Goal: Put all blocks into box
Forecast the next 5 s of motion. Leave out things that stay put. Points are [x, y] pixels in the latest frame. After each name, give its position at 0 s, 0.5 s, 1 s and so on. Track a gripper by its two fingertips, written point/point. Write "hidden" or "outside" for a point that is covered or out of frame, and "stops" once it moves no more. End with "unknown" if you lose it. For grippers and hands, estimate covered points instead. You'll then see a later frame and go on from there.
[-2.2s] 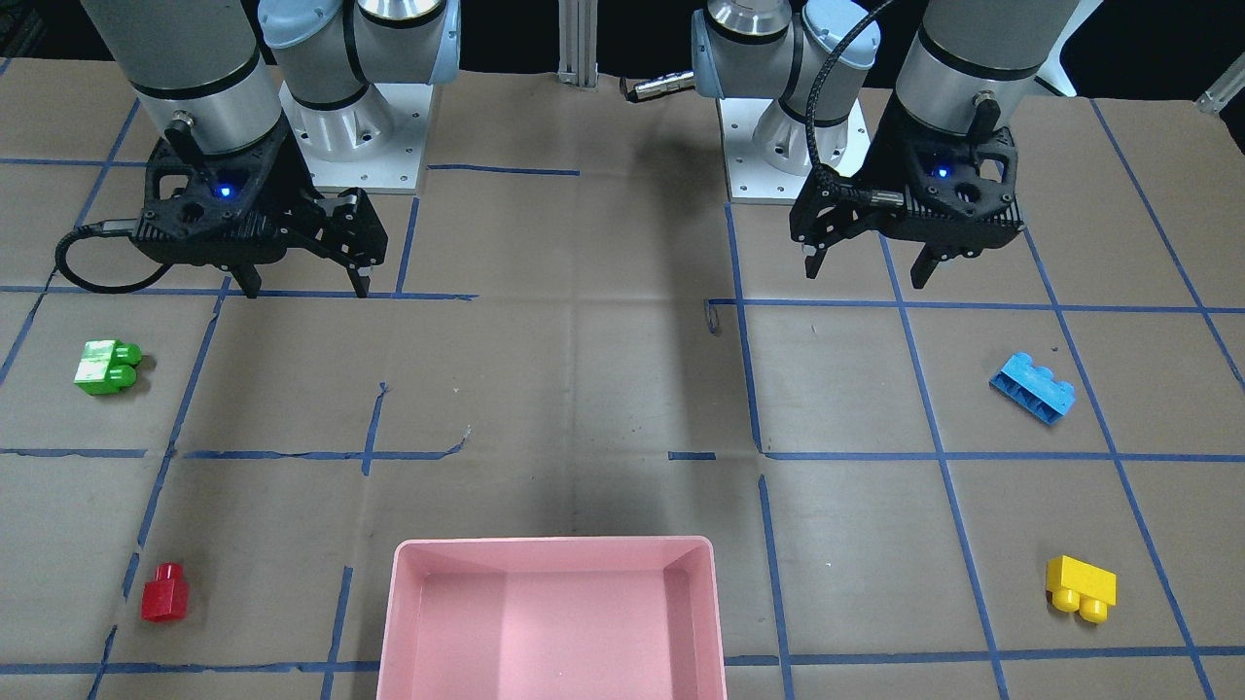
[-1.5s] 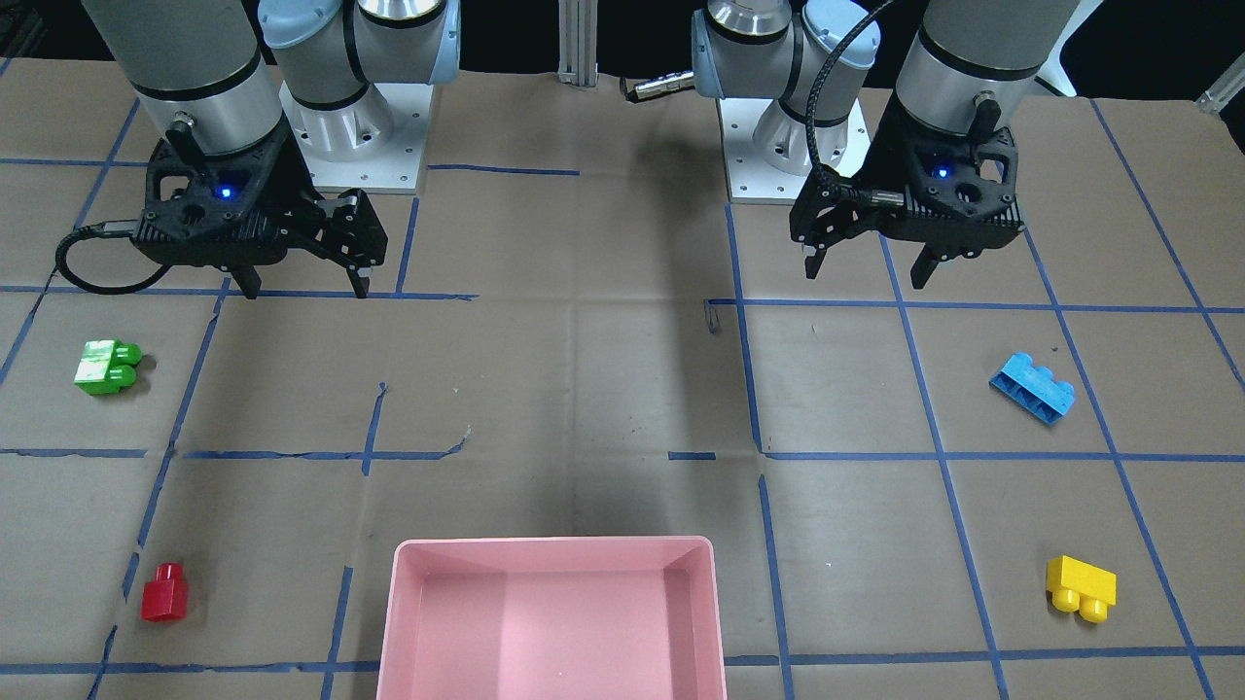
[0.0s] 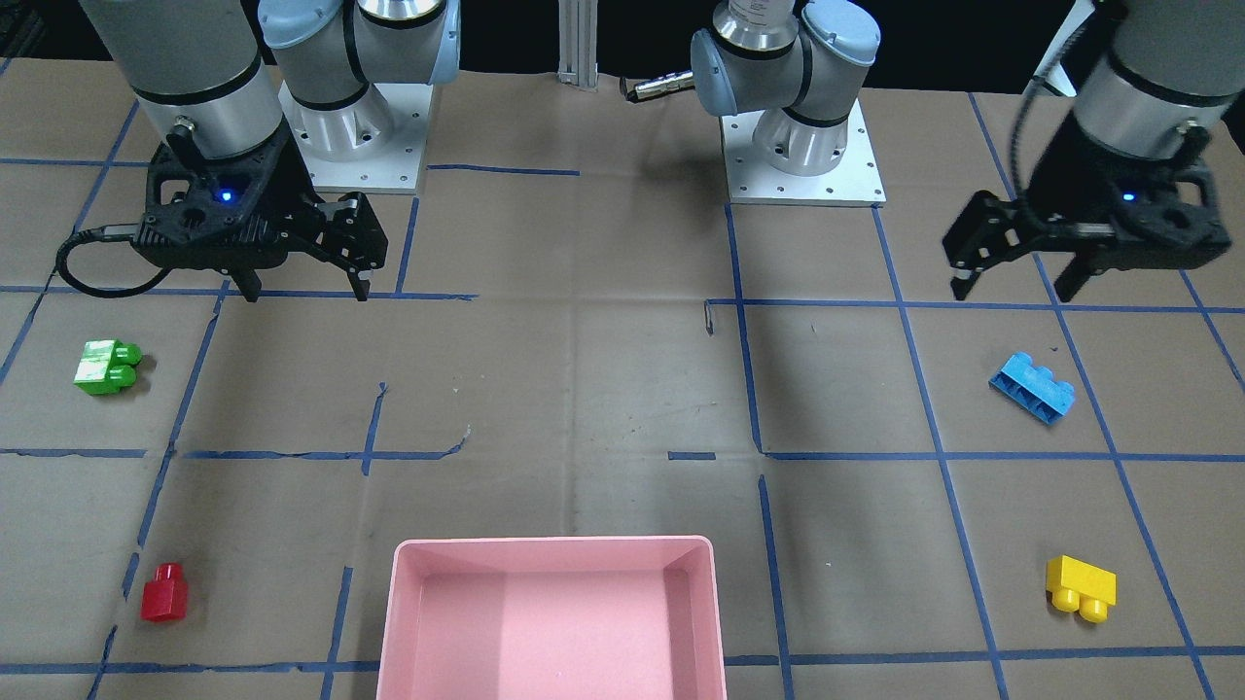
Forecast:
robot's left gripper: [1152, 281]/[1066, 289] [1231, 243]/[1163, 263] [1223, 225]/[1185, 265] [1190, 227]/[1172, 277] [1112, 270]/[1092, 317] [1072, 321]/[1053, 367] [1061, 353]/[1041, 397] [1052, 367]/[1033, 410] [1047, 369]/[1028, 412] [1042, 372]/[1023, 415] [1045, 380]/[1029, 415]
robot's right gripper: [363, 296]/[263, 297] [311, 311]/[211, 309] [190, 316]/[86, 319] [194, 312]/[99, 325] [128, 330]/[34, 336] [109, 342]/[25, 349] [128, 365]/[49, 371] [134, 361]/[61, 364] [144, 363]/[73, 368] [148, 364]/[79, 369] [134, 366]/[87, 370]

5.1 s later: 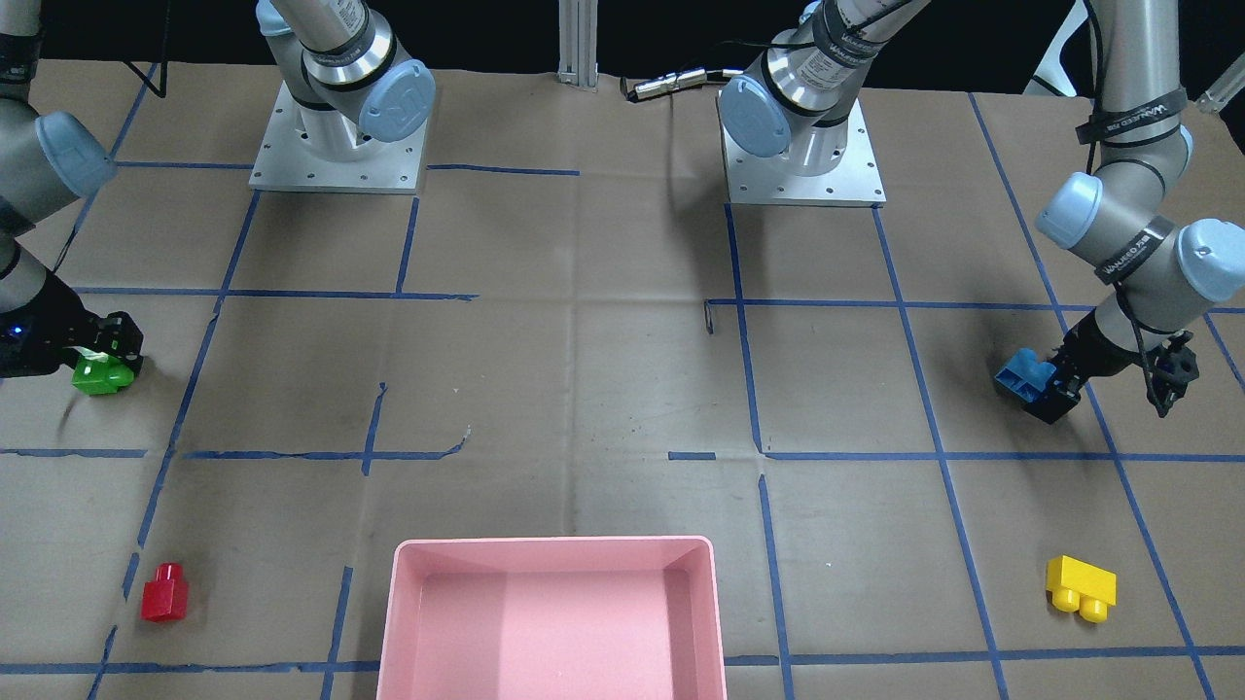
green block: [103, 367] [27, 360] [131, 402] [332, 470] [490, 538] [536, 604] [570, 653] stops
blue block: [1033, 383] [1037, 387] [1053, 399] [1074, 413] [1065, 428] [979, 444] [896, 466] [826, 511] [757, 561] [689, 614] [639, 652]
robot's left gripper: [1046, 381]/[1031, 414] [1051, 386]/[1038, 414] [1100, 385]/[1084, 413] [1163, 413]/[1131, 434] [1089, 444]/[1040, 452] [1005, 457]/[951, 457] [899, 499]/[842, 492] [751, 601]/[690, 590] [647, 663]/[589, 654] [671, 676]/[580, 663] [816, 629]/[714, 622]
robot's right gripper: [127, 367]/[80, 370] [36, 361]/outside [58, 369]/outside [333, 417]/[270, 446] [538, 514]/[482, 554] [588, 565]/[517, 620] [525, 583]/[427, 644] [337, 531]/[226, 568] [190, 562]/[86, 577] [192, 578]/[106, 585] [207, 579]/[134, 585]

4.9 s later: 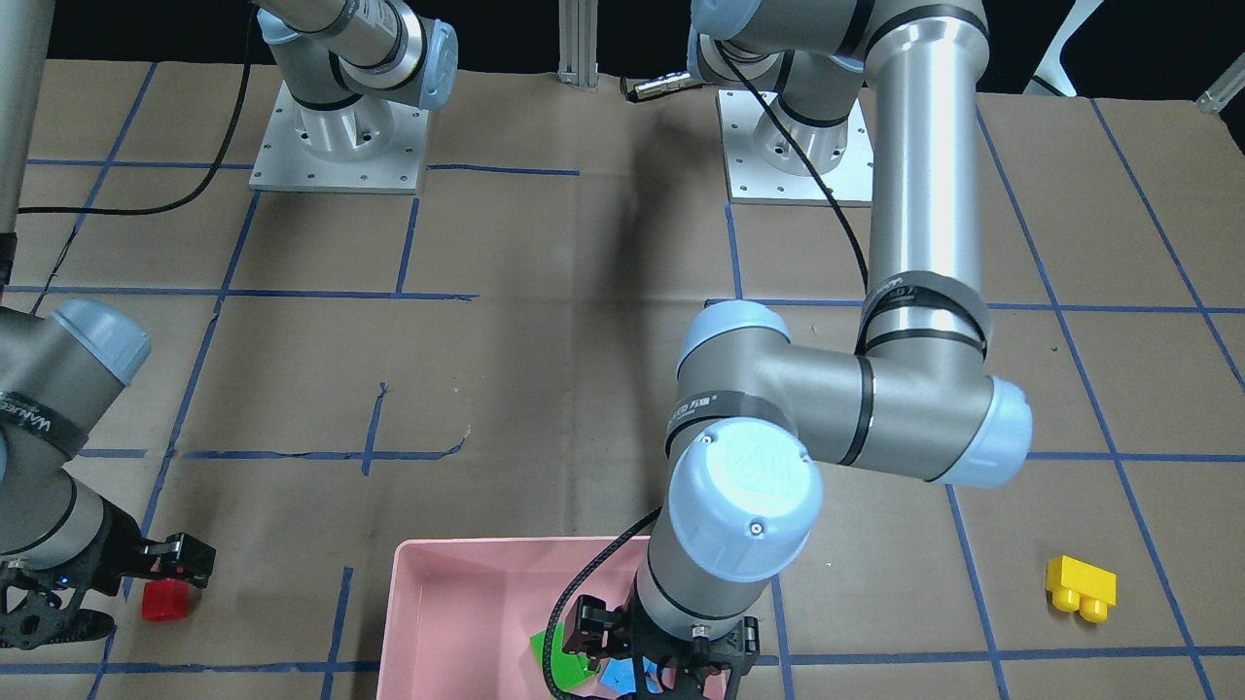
red block: [165, 593] [171, 599] [178, 609] [186, 618] [443, 622] [617, 632] [537, 662] [457, 691] stops
robot's left gripper: [769, 645]/[668, 637] [1028, 578]/[930, 573] [1181, 554]/[1091, 540] [1229, 565]/[1142, 506] [1210, 576]/[1158, 491] [1150, 593]/[1133, 511] [1112, 624]/[1101, 546] [1093, 632]/[1084, 556] [1072, 617]/[1065, 544] [1076, 617]/[1067, 545] [1069, 610]/[1063, 556]
robot's right gripper: [206, 579]/[128, 586] [198, 581]/[150, 585] [153, 600]/[119, 604] [206, 603]/[164, 612] [534, 565]/[498, 576] [643, 607]/[610, 619] [594, 637]/[554, 650] [603, 627]/[508, 657] [569, 528]/[475, 554] [492, 343]/[404, 354] [437, 317]/[341, 318]

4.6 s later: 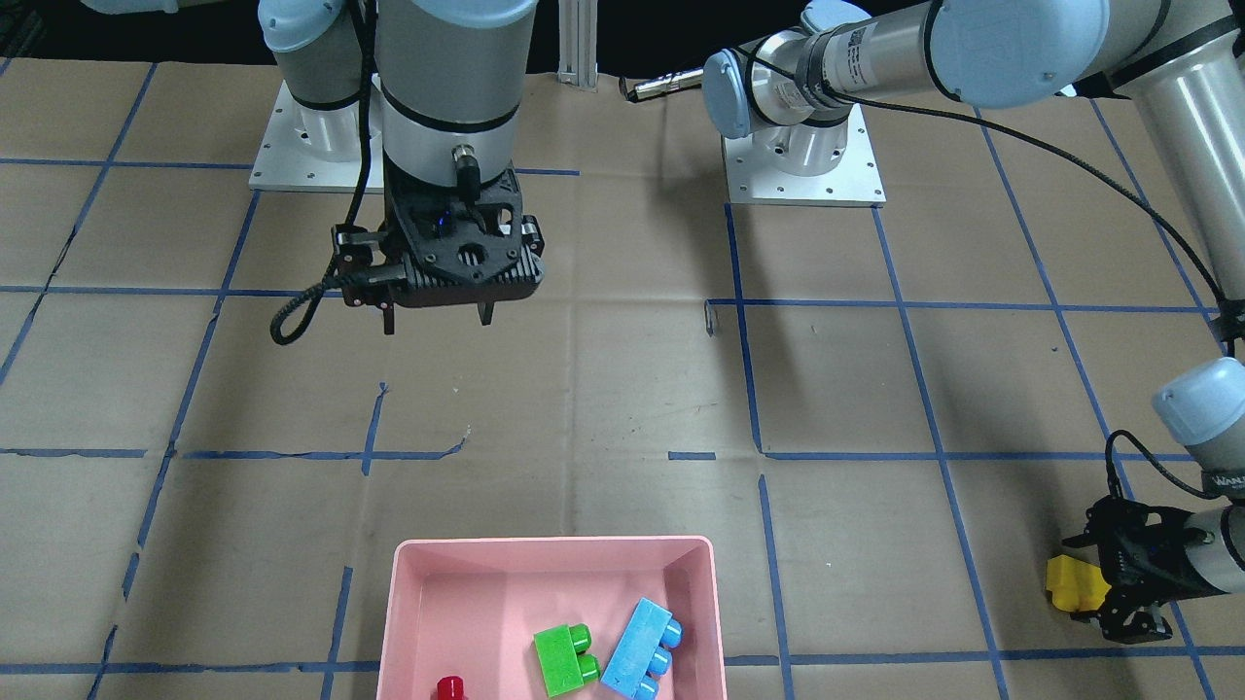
yellow block: [1082, 587] [1085, 583] [1091, 580] [1101, 582] [1111, 584] [1075, 574] [1010, 555] [944, 537] [820, 571] [689, 611] [638, 641]
robot's left gripper: [1076, 616]/[1067, 545] [1070, 609]/[1063, 558] [1089, 609]/[1084, 576] [1105, 598]/[1104, 593] [1117, 595]/[1116, 592] [1159, 559]/[1158, 555] [1143, 522]/[1141, 519] [981, 549]/[978, 546] [766, 575]/[762, 573] [644, 629]/[640, 628] [676, 665]/[634, 656]
robot's right gripper: [485, 331]/[398, 341] [427, 318]/[329, 318] [379, 302]/[276, 296] [362, 284]/[255, 275] [355, 280]/[248, 270] [374, 260]/[272, 254] [398, 234]/[307, 233] [376, 228]/[283, 224] stops

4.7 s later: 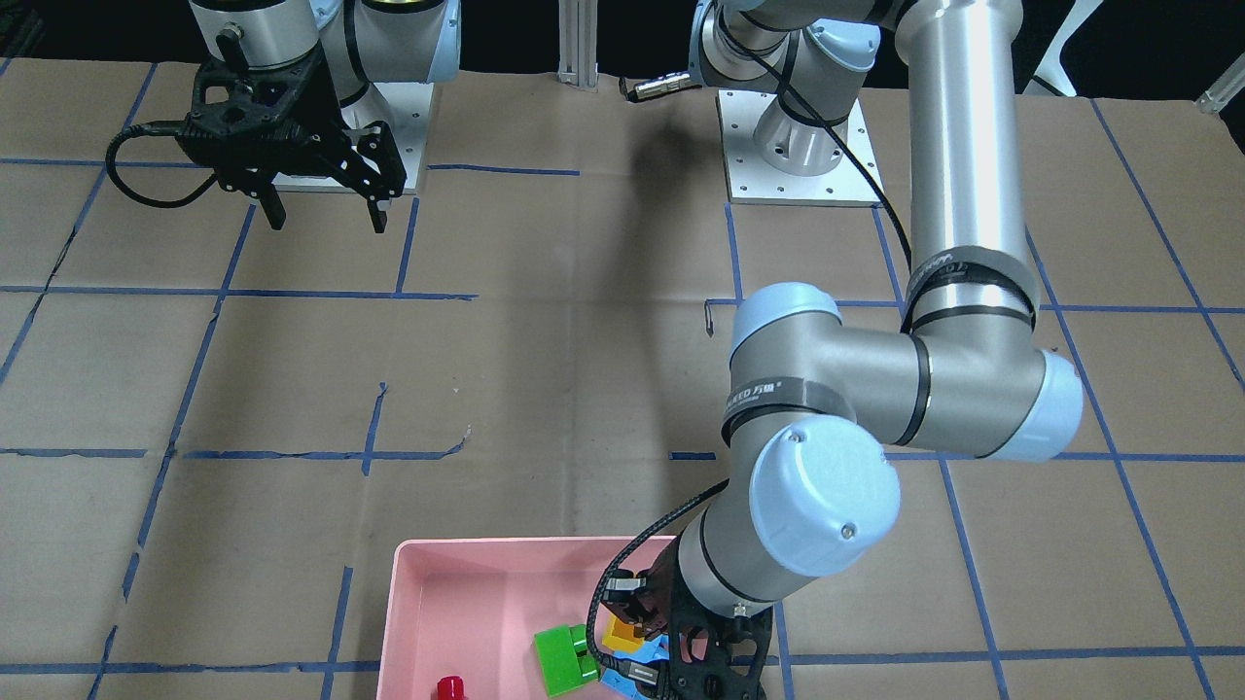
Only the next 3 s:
yellow block: [628, 630] [646, 650] [664, 670] [677, 684] stops
robot's left gripper: [652, 648]/[636, 644] [719, 667]/[634, 651] [858, 574]/[760, 567] [909, 413]/[816, 411] [914, 331]/[820, 330] [906, 325]/[812, 323] [906, 325]/[812, 322]

